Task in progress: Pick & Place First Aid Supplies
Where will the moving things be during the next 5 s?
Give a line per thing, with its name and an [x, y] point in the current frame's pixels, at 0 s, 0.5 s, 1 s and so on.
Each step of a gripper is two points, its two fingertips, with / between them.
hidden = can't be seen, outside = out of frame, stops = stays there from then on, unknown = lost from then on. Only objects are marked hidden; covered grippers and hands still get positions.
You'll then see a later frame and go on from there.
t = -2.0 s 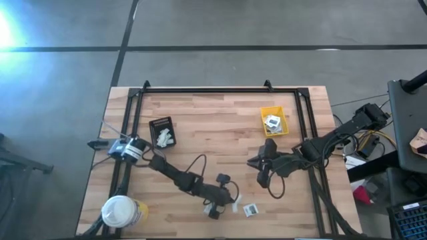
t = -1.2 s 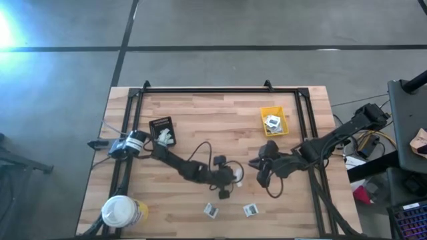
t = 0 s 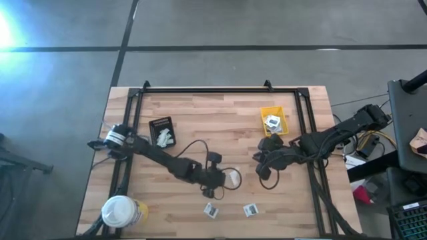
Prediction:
robot's left gripper: [225, 174]/[225, 174] [218, 184]/[218, 184] [227, 183]/[227, 183] [230, 174]/[230, 174] [234, 174]/[234, 174] [232, 172]/[232, 172] [229, 172]/[229, 172] stops
robot's right gripper: [253, 158]/[254, 156] [247, 168]/[247, 166] [245, 171]/[246, 170] [244, 180]/[244, 178] [242, 186]/[242, 184] [237, 188]/[237, 186] [235, 188]/[234, 184] [236, 184]/[235, 179] [237, 184]/[236, 179] [233, 183]/[233, 178] [234, 181]/[234, 177]

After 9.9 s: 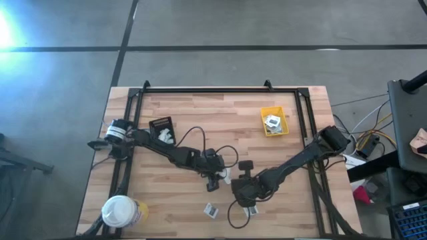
robot's right gripper: [237, 182]/[237, 182] [240, 175]/[240, 175] [237, 185]/[237, 185] [229, 188]/[229, 188] [229, 188]/[228, 183] [229, 187]/[228, 181] [230, 185]/[230, 179] [231, 179]/[231, 177] [231, 178]/[231, 178] [233, 181]/[233, 181] [236, 181]/[236, 181]

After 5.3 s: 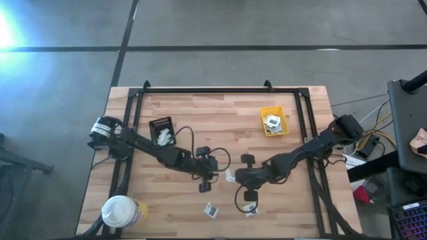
white wrapped bandage: [232, 179] [231, 175] [231, 176] [231, 176] [231, 175] [232, 173] [232, 170] [228, 168] hidden hidden hidden
robot's left gripper: [218, 170]/[218, 174] [220, 171]/[222, 177] [227, 174]/[229, 180] [230, 172]/[231, 177] [231, 174]/[231, 174] [228, 170]/[229, 170] [231, 169]/[231, 169] [231, 169]/[231, 169] [195, 141]/[195, 141] [174, 136]/[174, 136] [165, 135]/[165, 135]
robot's right gripper: [236, 181]/[236, 180] [234, 176]/[234, 176] [235, 175]/[235, 175] [235, 175]/[235, 175] [235, 175]/[235, 175] [237, 176]/[237, 171] [235, 178]/[234, 174] [239, 172]/[240, 169] [239, 173]/[239, 170] stops

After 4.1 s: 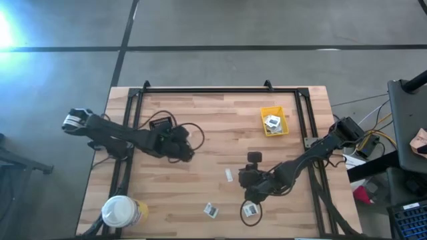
robot's left gripper: [187, 137]/[187, 137] [171, 136]/[171, 136] [164, 135]/[164, 135] [161, 134]/[164, 136] [165, 128]/[170, 134] [178, 142]/[183, 150] [183, 160]/[187, 168] [185, 166]/[189, 174] stops
robot's right gripper: [239, 173]/[239, 170] [237, 174]/[237, 171] [236, 176]/[236, 174] [234, 182]/[234, 176] [231, 178]/[232, 172] [229, 173]/[230, 168] [232, 168]/[232, 162] [230, 171]/[230, 166] stops

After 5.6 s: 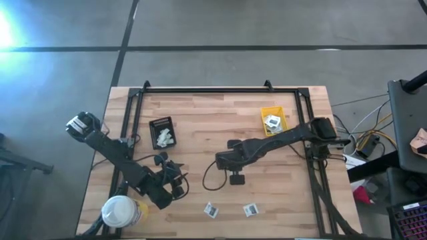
white wrapped bandage: hidden hidden hidden [208, 160] [206, 158] [203, 155] [203, 155] [194, 151] [174, 140] [169, 136] [167, 137]
robot's left gripper: [184, 165]/[187, 173] [190, 163]/[194, 170] [194, 160]/[199, 167] [197, 158]/[202, 165] [199, 155]/[204, 161] [199, 154]/[203, 158] [201, 156]/[201, 157] [199, 157]/[199, 157] [181, 144]/[181, 144] [170, 137]/[170, 137] [164, 134]/[164, 134]
robot's right gripper: [230, 166]/[230, 166] [225, 160]/[225, 160] [217, 157]/[217, 157] [212, 153]/[212, 153] [206, 153]/[206, 153] [206, 155]/[206, 155] [206, 155]/[206, 155] [209, 155]/[211, 150] [230, 159]/[232, 153] [235, 171]/[236, 166] [239, 177]/[240, 173]

